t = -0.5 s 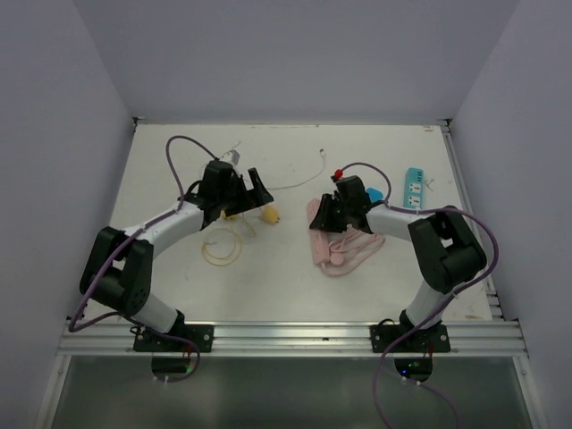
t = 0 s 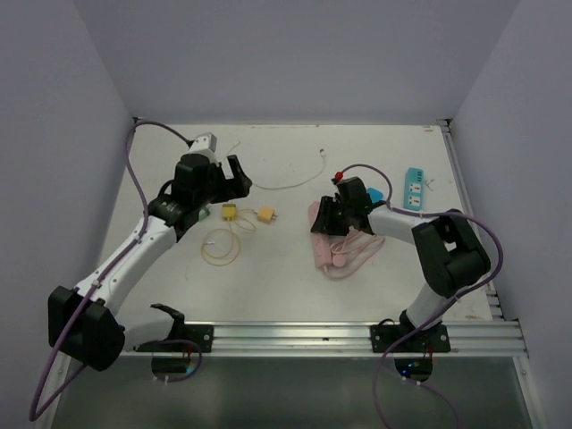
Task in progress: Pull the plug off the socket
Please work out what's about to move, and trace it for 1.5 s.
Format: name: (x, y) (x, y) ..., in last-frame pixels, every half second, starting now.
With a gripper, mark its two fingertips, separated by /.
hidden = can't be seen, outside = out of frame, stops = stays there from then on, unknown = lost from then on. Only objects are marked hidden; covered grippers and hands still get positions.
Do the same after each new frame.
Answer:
robot's left gripper: (221, 186)/(250, 182) (158, 162)/(195, 154) (101, 181)/(142, 168) (51, 207)/(93, 189)
robot's right gripper: (312, 231)/(323, 232) (318, 235)/(344, 237) (357, 190)/(391, 190) (442, 209)/(485, 213)

